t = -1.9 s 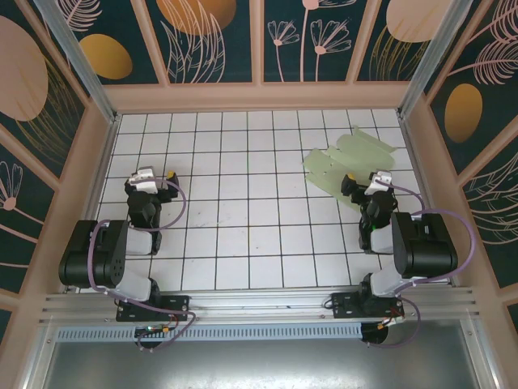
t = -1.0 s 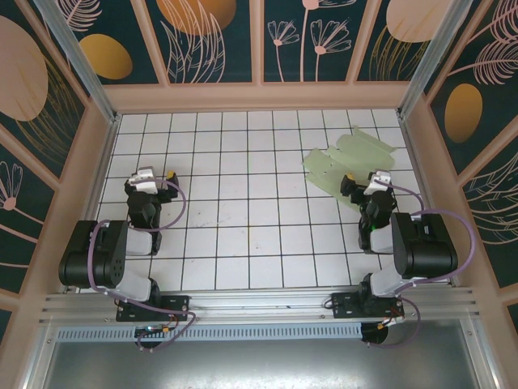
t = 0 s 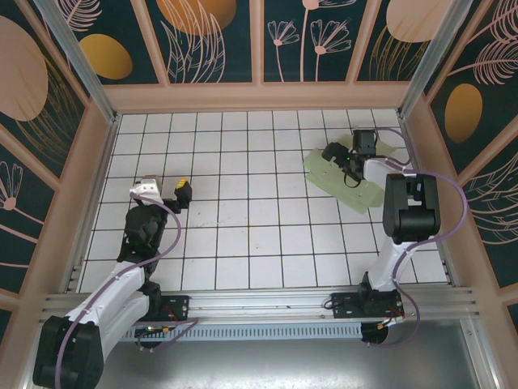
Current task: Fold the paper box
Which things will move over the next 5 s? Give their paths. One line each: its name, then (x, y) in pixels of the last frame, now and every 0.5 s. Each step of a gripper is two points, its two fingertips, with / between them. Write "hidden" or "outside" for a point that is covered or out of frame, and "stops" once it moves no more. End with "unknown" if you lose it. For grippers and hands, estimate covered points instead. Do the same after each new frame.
light green paper box: (350, 169) (342, 170) (308, 178) (303, 181) (303, 181) (296, 181) (277, 188) (259, 202) (257, 206) stops
robot's left gripper: (153, 179)/(182, 178) (161, 180)/(188, 178) (171, 173)/(197, 171) (229, 142)/(253, 146) (296, 146)/(306, 151) (288, 161)/(298, 162) (249, 179)/(259, 175) (228, 202)/(240, 191) (227, 162)/(251, 151) (223, 184)/(245, 175) (217, 207)/(237, 195)
robot's right gripper: (328, 154)/(348, 168) (294, 169)/(317, 174) (265, 198)/(286, 191) (321, 183)/(341, 194) (342, 205)/(355, 220) (320, 208)/(334, 220) (304, 199)/(318, 211) (296, 178)/(309, 191) (298, 168)/(313, 178) (274, 210)/(292, 217) (278, 182)/(295, 190)

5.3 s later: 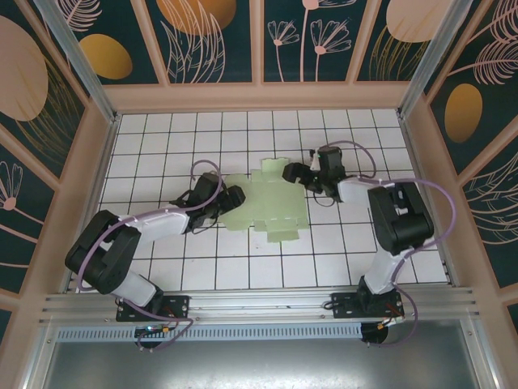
light green paper box: (264, 201) (264, 201) (263, 200) (263, 199) (264, 198) (269, 186) (278, 187) (275, 187) (269, 187) (263, 186) (258, 188)
robot's left gripper: (223, 204)/(240, 195) (251, 197)/(255, 196) (250, 199)/(253, 198) (250, 199)/(253, 198) (244, 200)/(256, 194) (223, 194)/(244, 183) (221, 196)/(242, 185) (221, 196)/(242, 185) (222, 189)/(244, 179) (247, 138)/(268, 128) (272, 129)/(290, 126)
robot's right gripper: (285, 173)/(303, 180) (306, 192)/(322, 203) (300, 196)/(309, 204) (299, 196)/(301, 198) (299, 194)/(299, 194) (304, 185)/(304, 185) (312, 188)/(313, 188) (311, 184)/(311, 184) (308, 180)/(308, 180) (303, 173)/(303, 173) (296, 175)/(296, 175)

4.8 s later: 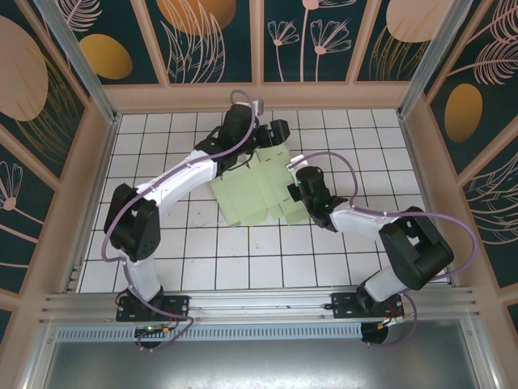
robot's left gripper: (265, 132)/(285, 127) (280, 128)/(294, 127) (280, 144)/(292, 143) (281, 162)/(290, 160) (287, 160)/(290, 159) (287, 161)/(289, 160) (274, 156)/(290, 150) (216, 146)/(236, 141) (223, 152)/(234, 152) (238, 160)/(248, 161) (243, 165)/(252, 166)

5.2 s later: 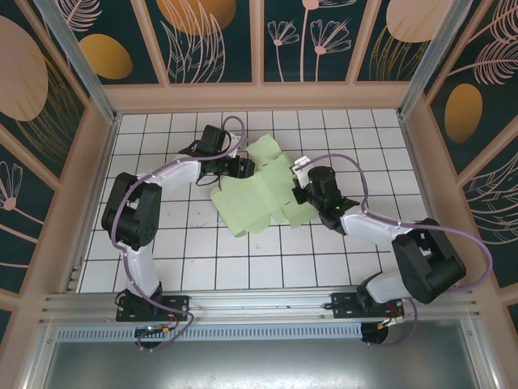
light green paper box: (263, 190) (262, 192) (260, 191) (259, 190) (260, 190) (261, 188) (262, 190) (263, 192) (263, 194) (262, 196) (261, 201)
robot's left gripper: (243, 168)/(253, 170) (243, 170)/(253, 173) (232, 161)/(248, 164) (238, 161)/(248, 163) (253, 176)/(259, 177) (254, 175)/(261, 176) (230, 157)/(246, 157) (219, 156)/(242, 149) (193, 151)/(215, 140) (192, 151)/(212, 139) (201, 133)/(221, 126)
robot's right gripper: (298, 176)/(298, 176) (296, 176)/(296, 176) (297, 177)/(297, 177) (295, 176)/(295, 176) (294, 177)/(294, 177) (293, 177)/(293, 177) (297, 176)/(297, 176) (296, 176)/(296, 176) (287, 170)/(287, 170) (271, 172)/(271, 171) (270, 180)/(270, 180)

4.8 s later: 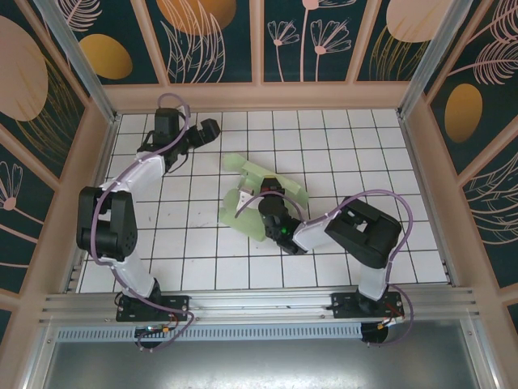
light green paper box: (261, 199) (261, 203) (261, 206) (261, 206) (262, 208) (262, 208) (262, 209) (261, 207) (261, 205) stops
robot's left gripper: (195, 138)/(216, 128) (206, 142)/(224, 138) (221, 153)/(230, 151) (226, 172)/(233, 171) (229, 177)/(237, 176) (230, 181)/(239, 181) (234, 180)/(242, 180) (236, 179)/(244, 179) (239, 181)/(246, 181) stops

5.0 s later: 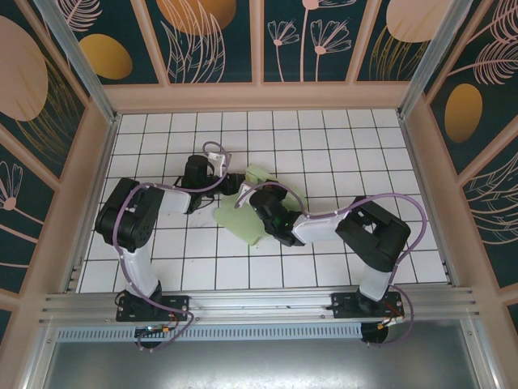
robot's left gripper: (241, 180)/(248, 180) (242, 179)/(250, 180) (244, 180)/(252, 182) (244, 179)/(250, 180) (239, 180)/(245, 181) (239, 180)/(244, 181) (240, 180)/(241, 181) (239, 181)/(239, 181) (233, 181)/(233, 182) (241, 184)/(243, 185) (244, 188)/(245, 189)
robot's right gripper: (269, 182)/(269, 182) (270, 182)/(270, 181) (269, 182)/(269, 182) (267, 182)/(267, 182) (263, 182)/(263, 182) (263, 181)/(263, 181) (262, 181)/(263, 179) (251, 193)/(258, 177) (240, 158)/(261, 145) (265, 138)/(281, 141) (249, 170)/(263, 174)

